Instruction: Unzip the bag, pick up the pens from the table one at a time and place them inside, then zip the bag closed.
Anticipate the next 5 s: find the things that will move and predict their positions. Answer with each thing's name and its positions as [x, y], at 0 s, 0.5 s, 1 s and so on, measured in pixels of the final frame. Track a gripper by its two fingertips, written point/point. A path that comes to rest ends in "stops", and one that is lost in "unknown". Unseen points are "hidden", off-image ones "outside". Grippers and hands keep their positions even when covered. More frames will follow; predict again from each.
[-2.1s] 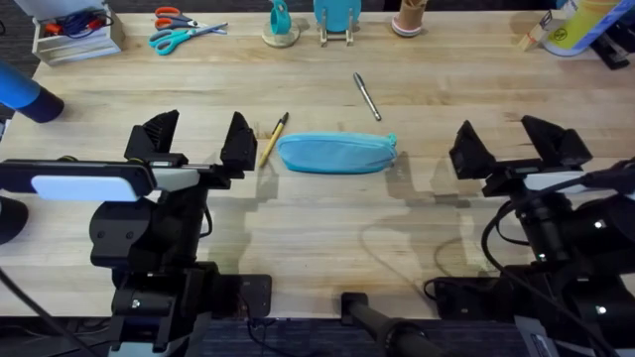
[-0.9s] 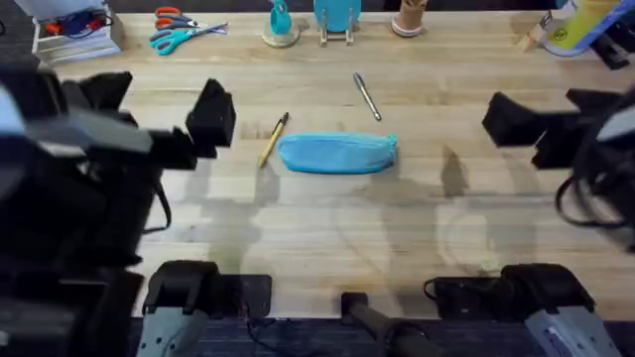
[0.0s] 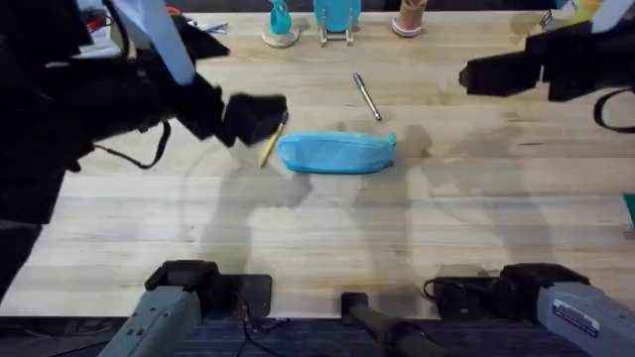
robot's left gripper: [230, 52]/[279, 92] [254, 97]/[285, 150] [250, 96]/[279, 150] [253, 104]/[278, 153] [260, 98]/[281, 145] [283, 111]/[292, 156] [297, 117]/[302, 158] [299, 130]/[301, 143] [301, 137]/[301, 137] stops
robot's right gripper: [465, 73]/[518, 59] [461, 86]/[511, 68] [461, 91]/[510, 73] [449, 128]/[487, 99] [448, 128]/[484, 98] [448, 129]/[484, 97] [448, 130]/[484, 96] [448, 130]/[484, 96] [448, 130]/[484, 96] [448, 125]/[484, 95] [446, 92]/[484, 107]

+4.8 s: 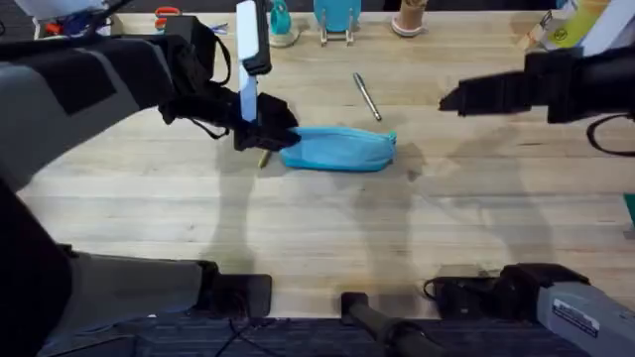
robot's right gripper: [445, 101]/[485, 99] [447, 87]/[483, 111] [447, 88]/[483, 111] [439, 84]/[473, 114] [414, 96]/[450, 127] [405, 94]/[443, 126] [387, 106]/[424, 136] [375, 116]/[411, 144] [378, 126]/[397, 142] [389, 135]/[390, 135] [390, 137]/[390, 137]

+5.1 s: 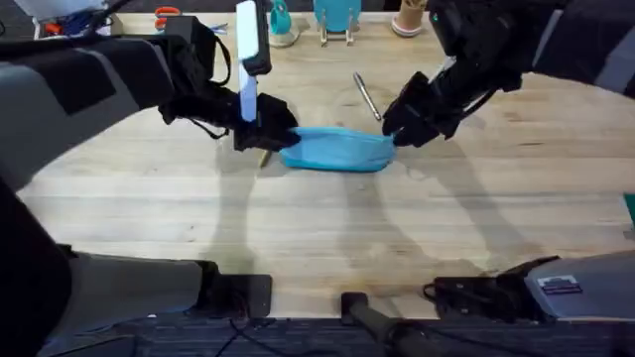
robot's right gripper: [391, 136]/[391, 137] [401, 127]/[401, 127] [402, 123]/[403, 123] [392, 126]/[392, 126] [371, 113]/[371, 113] [354, 107]/[354, 107] [333, 106]/[333, 106] [304, 112]/[304, 112] [279, 116]/[279, 116] [271, 118]/[274, 113] [310, 95]/[348, 68]

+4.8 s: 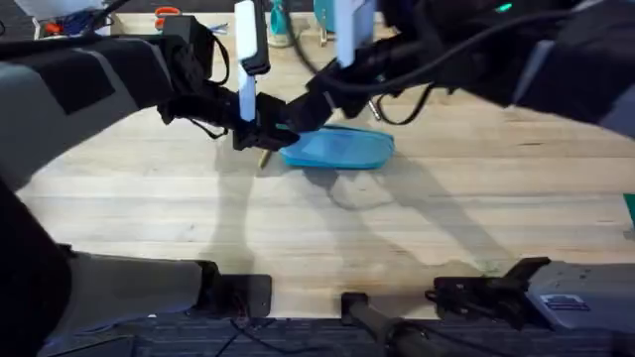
robot's left gripper: [300, 134]/[300, 134] [299, 125]/[301, 141] [297, 110]/[303, 152] [279, 78]/[288, 134] [275, 80]/[284, 136] [254, 71]/[283, 132] [245, 77]/[279, 135] stops
robot's right gripper: [285, 112]/[318, 82] [325, 79]/[367, 52] [329, 80]/[371, 53] [331, 87]/[373, 61] [335, 79]/[378, 49] [339, 85]/[381, 53] [361, 105]/[397, 62] [369, 77]/[369, 77] [374, 95]/[374, 95] [366, 114]/[366, 114] [360, 124]/[360, 124]

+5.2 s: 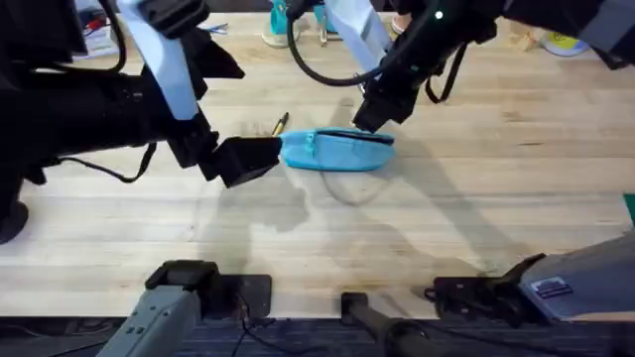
robot's right gripper: [359, 123]/[359, 123] [358, 129]/[358, 129] [354, 143]/[354, 143] [348, 159]/[359, 130] [346, 164]/[360, 126] [347, 161]/[365, 125] [360, 99]/[393, 73] [353, 80]/[390, 58] [358, 68]/[398, 51] [349, 82]/[385, 70] [350, 102]/[384, 91]

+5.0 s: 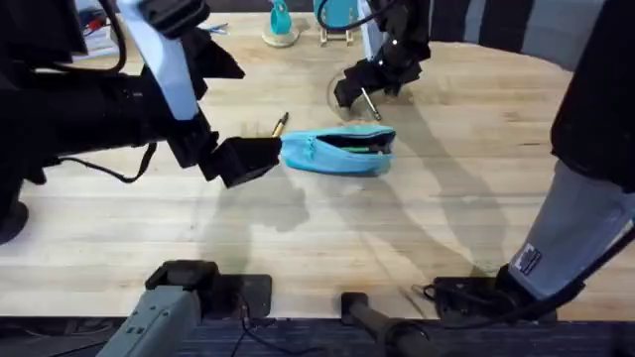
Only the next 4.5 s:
silver pen: [367, 96] [369, 97] [381, 70] [400, 25] [414, 34] [401, 97] [383, 132] [369, 143] [354, 140] [344, 140]
robot's right gripper: [350, 102]/[384, 91] [370, 95]/[371, 95] [373, 68]/[373, 68] [395, 22]/[396, 22] [410, 31]/[410, 31] [405, 102]/[405, 102] [386, 139]/[386, 139] [376, 145]/[376, 145] [363, 141]/[363, 141] [351, 142]/[351, 142]

